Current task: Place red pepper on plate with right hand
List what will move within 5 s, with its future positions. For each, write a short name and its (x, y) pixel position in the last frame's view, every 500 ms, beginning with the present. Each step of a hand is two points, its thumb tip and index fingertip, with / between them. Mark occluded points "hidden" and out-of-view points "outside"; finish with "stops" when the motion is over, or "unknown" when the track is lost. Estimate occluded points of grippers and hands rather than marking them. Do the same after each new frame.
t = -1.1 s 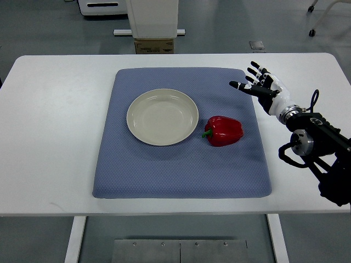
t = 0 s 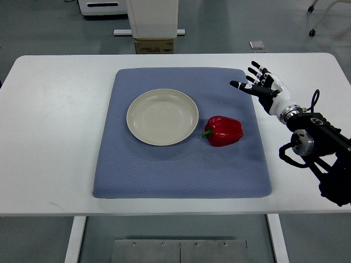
red bell pepper: (223, 131) (223, 131) (223, 131) (223, 131) (223, 131) (223, 131) (223, 131) (223, 131) (223, 131) (222, 130) (221, 111)
right robot hand: (230, 83)/(252, 62) (231, 82)/(253, 61) (233, 81)/(254, 60) (234, 84)/(253, 55) (238, 102)/(244, 60) (237, 127)/(229, 80) (228, 140)/(215, 97) (224, 150)/(211, 110) (223, 146)/(211, 113) (221, 143)/(207, 115) (218, 124)/(207, 96)

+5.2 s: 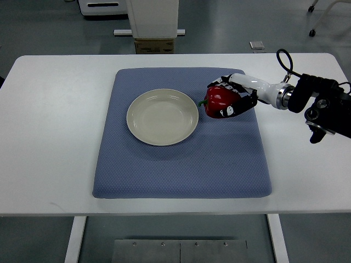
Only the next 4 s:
red bell pepper: (221, 102) (183, 99) (165, 101) (164, 108) (165, 114) stops
right robot hand: (217, 115)/(207, 86) (176, 111)/(169, 83) (157, 112)/(152, 86) (155, 118)/(151, 92) (155, 117)/(154, 89) (153, 109)/(156, 73) (162, 94)/(171, 54) (203, 86)/(219, 55) (221, 79)/(243, 56)

